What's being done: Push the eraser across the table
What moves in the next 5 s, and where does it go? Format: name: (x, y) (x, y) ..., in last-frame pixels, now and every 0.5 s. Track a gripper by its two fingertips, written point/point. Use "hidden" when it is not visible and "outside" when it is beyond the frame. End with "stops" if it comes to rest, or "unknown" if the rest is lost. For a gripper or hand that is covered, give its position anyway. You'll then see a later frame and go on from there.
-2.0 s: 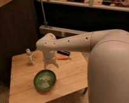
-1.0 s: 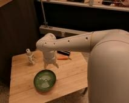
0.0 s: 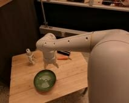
robot's right gripper: (45, 67)/(58, 66) (46, 66)/(59, 65) (56, 54)/(67, 53) (63, 45)/(74, 45) (64, 45)/(74, 45) (67, 47)/(72, 48) (66, 45)/(67, 45) (67, 46)/(68, 46) (67, 47)/(67, 47) (66, 47)/(67, 47) (66, 49)/(66, 49)

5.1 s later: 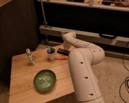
black striped eraser: (64, 52) (63, 52) (62, 53) (60, 56) (58, 59) (57, 61) (56, 61) (55, 61) (54, 61) (53, 62) (52, 62)
orange toy carrot: (63, 58) (63, 58) (63, 58) (60, 61) (56, 64) (54, 66) (53, 66) (52, 66) (51, 66) (50, 67) (49, 67)
white cup with blue contents: (51, 54) (51, 54) (51, 54) (51, 54) (50, 54) (49, 54) (49, 54) (48, 54) (46, 55) (45, 55) (44, 55)
robot's right gripper: (66, 49)/(66, 49) (64, 49)/(65, 49) (64, 50)/(64, 50) (62, 55)/(62, 55) (60, 57)/(60, 57) (58, 58)/(59, 58) (58, 58)/(59, 58) (57, 59)/(58, 59) (56, 59)/(57, 59) (55, 59)/(56, 59) (54, 60)/(54, 60)

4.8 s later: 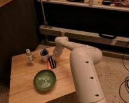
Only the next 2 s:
black striped eraser: (52, 62) (51, 62) (49, 63) (42, 67) (36, 69)
orange toy carrot: (49, 67) (48, 67) (46, 68) (37, 72) (30, 76)
white cup with blue contents: (44, 55) (43, 56) (40, 56) (36, 56) (32, 56)
small white bottle: (31, 57) (31, 57) (31, 57) (26, 56) (22, 55)
robot's right gripper: (54, 60)/(54, 60) (52, 61)/(53, 61) (50, 61)/(51, 61) (41, 67)/(42, 67) (40, 67)/(41, 67)

